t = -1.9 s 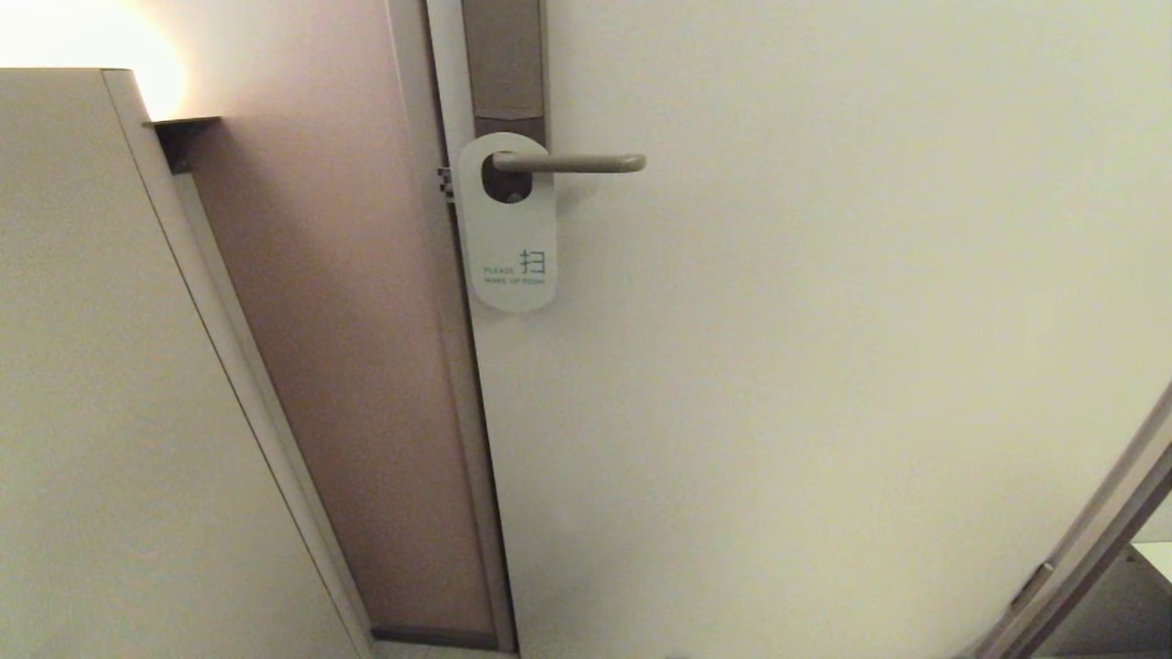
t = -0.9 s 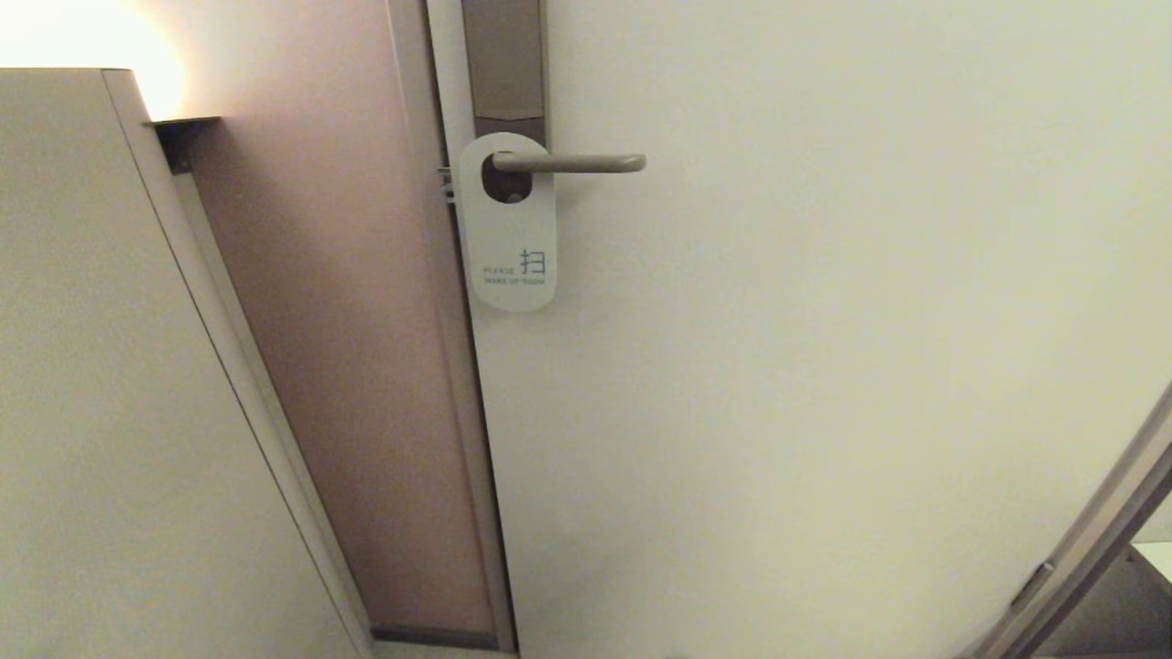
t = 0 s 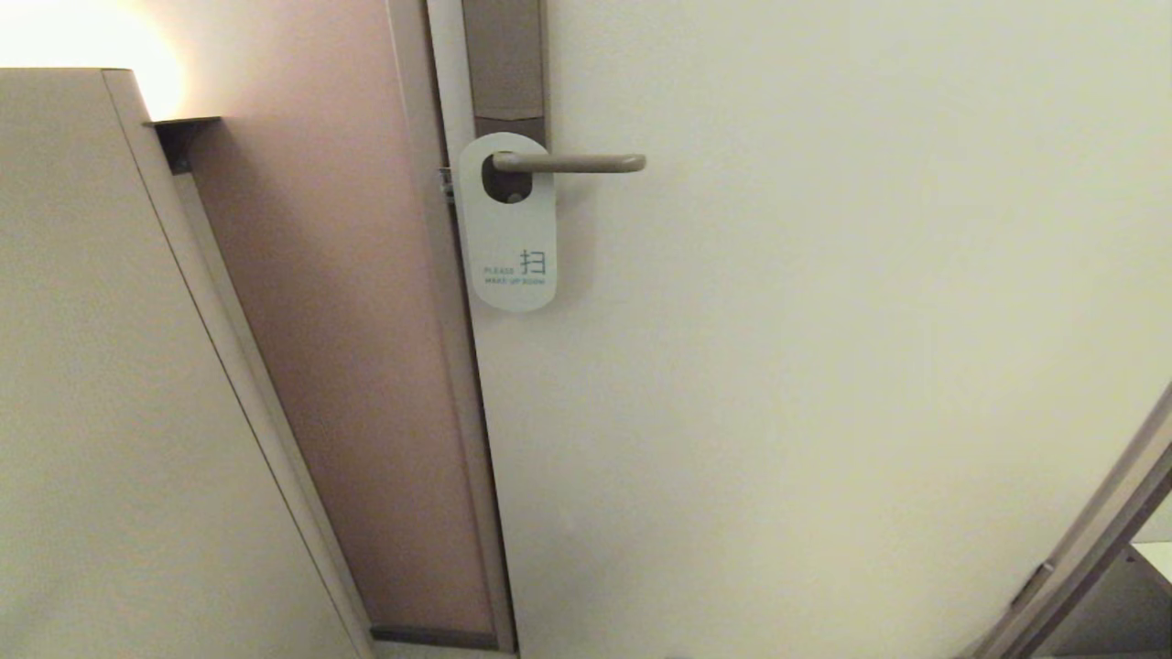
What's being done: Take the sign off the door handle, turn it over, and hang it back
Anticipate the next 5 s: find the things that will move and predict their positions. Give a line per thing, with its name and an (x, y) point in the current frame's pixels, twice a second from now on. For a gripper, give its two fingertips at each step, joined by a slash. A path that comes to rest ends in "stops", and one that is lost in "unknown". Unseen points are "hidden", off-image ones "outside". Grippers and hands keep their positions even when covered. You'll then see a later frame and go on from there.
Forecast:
robot's left gripper: outside (43, 534)/(46, 535) (206, 349)/(208, 349) (321, 286)/(323, 286) (380, 270)/(382, 270) (396, 264)/(397, 264) (415, 277)/(416, 277) (422, 275)/(428, 275) (420, 258)/(442, 262) (434, 262)/(455, 266) (445, 249)/(465, 243)

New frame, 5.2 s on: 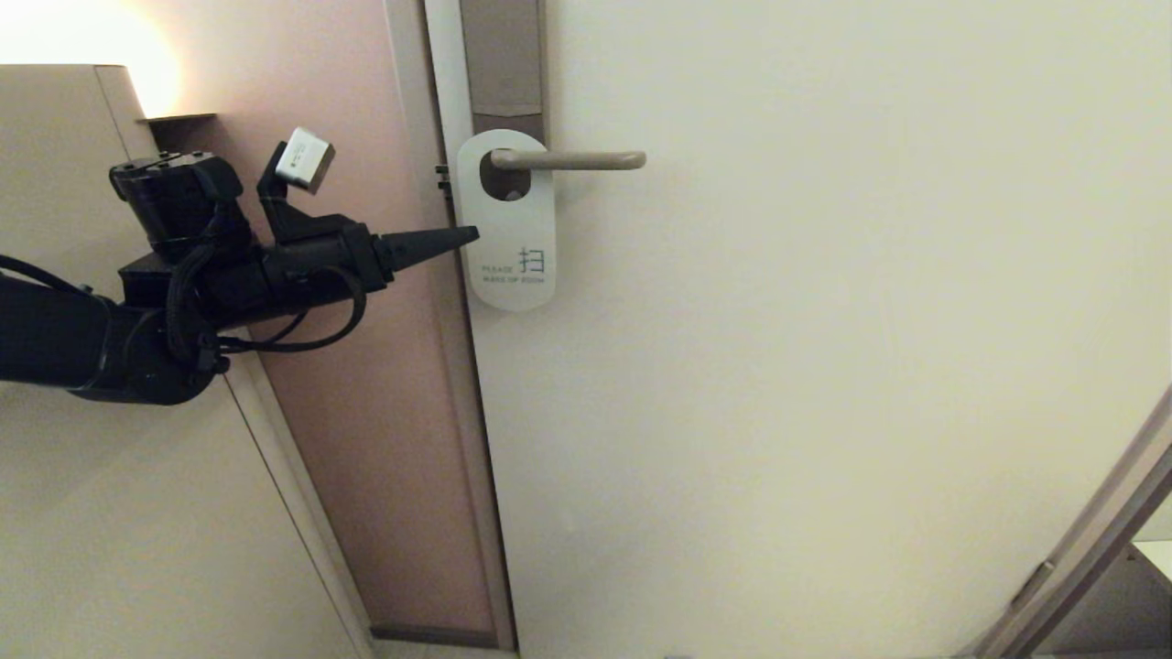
robot's left gripper: (455, 246)/(474, 240) (478, 252)/(498, 248) (482, 252)/(503, 248) (496, 229)/(518, 226) (503, 225)/(527, 227) (514, 237)/(542, 240) (518, 233)/(547, 236) (520, 233)/(550, 239) (532, 233)/(538, 235) (540, 227)/(541, 227) (543, 226)/(544, 226)

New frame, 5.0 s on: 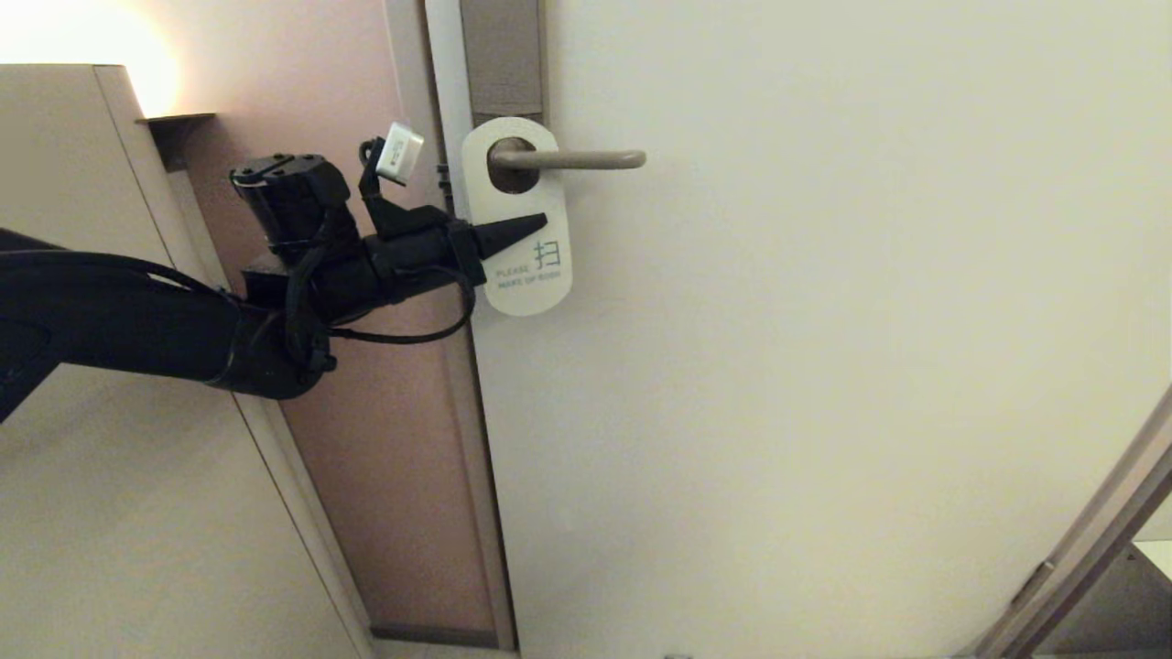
white door hanger sign: (518, 218) (528, 220) (527, 207) (533, 208) (541, 207) (552, 209) (570, 207) (586, 204) (599, 207) (612, 209) (624, 218)
robot's left gripper: (543, 226)/(544, 226) (553, 234)/(554, 234) (546, 216)/(548, 216) (553, 218)/(555, 218) (552, 214)/(555, 214) (570, 218)/(572, 219) (579, 214)/(581, 214) (601, 220)/(603, 220) (612, 218)/(615, 218) (633, 219)/(636, 219) (639, 229)/(642, 230)

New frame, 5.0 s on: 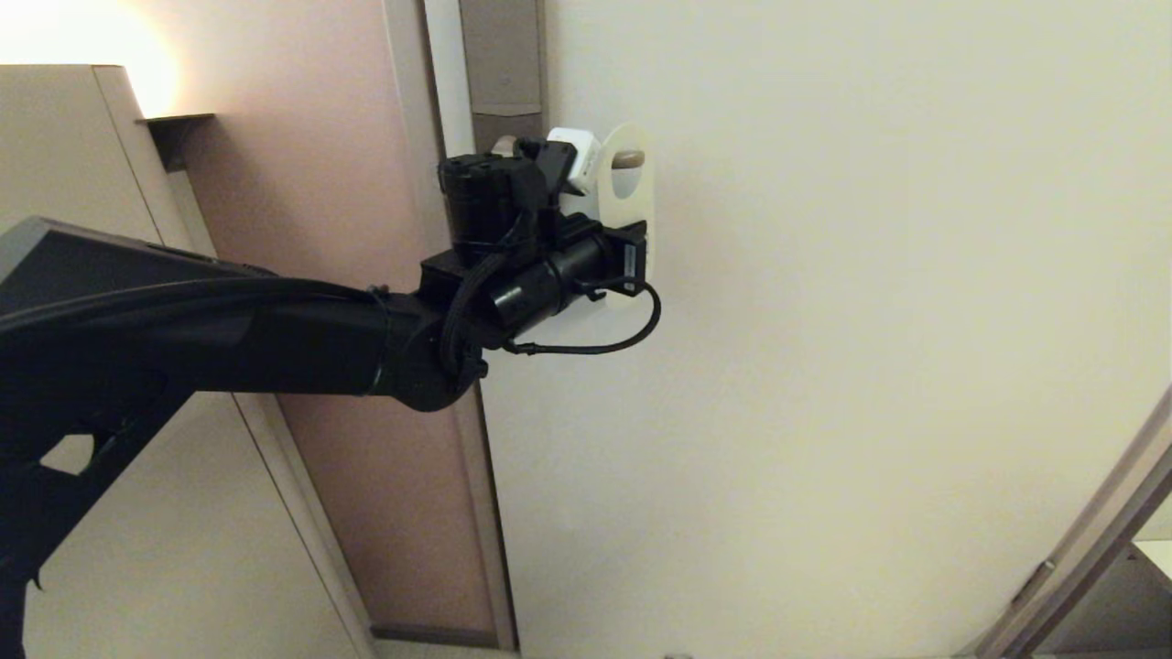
white door hanger sign: (624, 218) (657, 221) (710, 226) (759, 238) (781, 248) (782, 274) (767, 282) (751, 289) (747, 282) (754, 263) (806, 282)
robot's left gripper: (639, 229)/(642, 230) (659, 232)/(662, 233) (718, 246)/(721, 247) (772, 267)/(775, 268) (829, 289)/(833, 291) (821, 332)/(823, 334) (807, 371)/(809, 373) (794, 369)/(796, 371) (777, 289)/(779, 290) (794, 303)/(795, 304) (849, 322)/(851, 324)
robot's right gripper: outside outside outside outside outside outside outside outside outside (1137, 457)/(1138, 455) (1073, 472)/(1073, 470)

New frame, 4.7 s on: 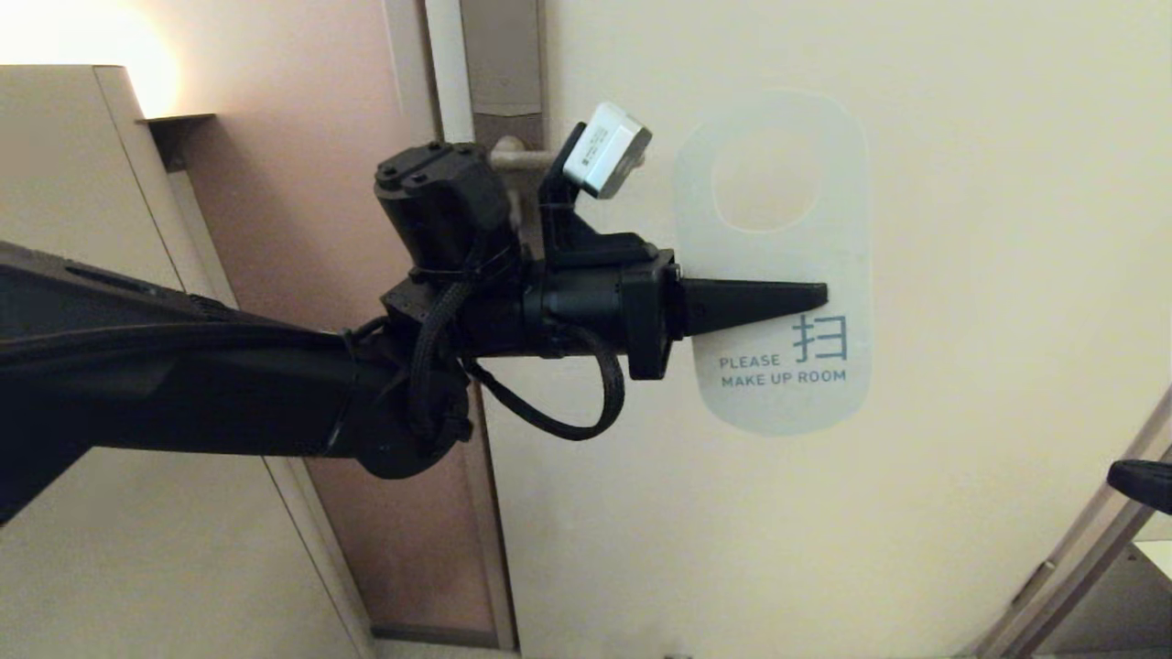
white door hanger sign: (775, 262) (831, 297) (853, 307) (859, 306) (851, 292) (863, 285) (888, 283) (906, 276) (915, 265) (924, 262) (932, 267)
robot's left gripper: (819, 305)/(820, 306) (867, 335)/(869, 337) (899, 352)/(901, 354) (899, 348)/(902, 350) (898, 337)/(900, 339) (883, 319)/(885, 321) (925, 319)/(927, 321) (943, 322)/(946, 323) (955, 304)/(958, 306) (982, 292)/(985, 293) (989, 305)/(992, 306)
robot's right gripper: (1111, 462)/(1110, 460) (1052, 452)/(1051, 450) (1041, 428)/(1040, 426) (1055, 478)/(1014, 422) (1030, 494)/(975, 405) (1012, 545)/(927, 406) (1017, 566)/(929, 405) (968, 491)/(938, 367) (951, 510)/(930, 387) (956, 511)/(934, 392) (956, 503)/(940, 403)

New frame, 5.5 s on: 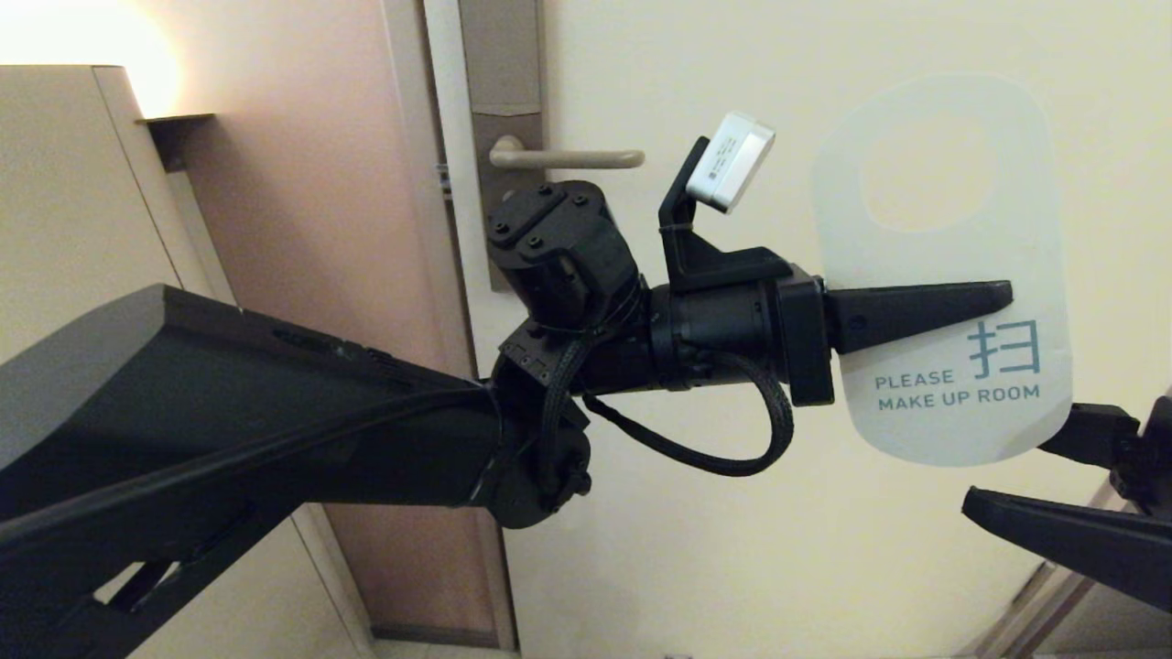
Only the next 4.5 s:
white door hanger sign: (941, 271) (932, 277) (918, 292) (913, 306) (919, 315) stops
robot's left gripper: (988, 305)/(992, 306) (979, 311)/(982, 312) (958, 325)/(961, 326) (955, 340)/(958, 341) (958, 345)/(961, 346) (964, 337)/(967, 338) (964, 337)/(967, 339) (966, 342)/(969, 344) (967, 345)/(970, 347) (934, 334)/(986, 361)
robot's right gripper: (964, 487)/(944, 396) (956, 486)/(939, 395) (936, 463)/(926, 381) (915, 469)/(915, 376) (911, 469)/(913, 376) (910, 469)/(912, 374) (907, 455)/(910, 388) (906, 415)/(906, 412) stops

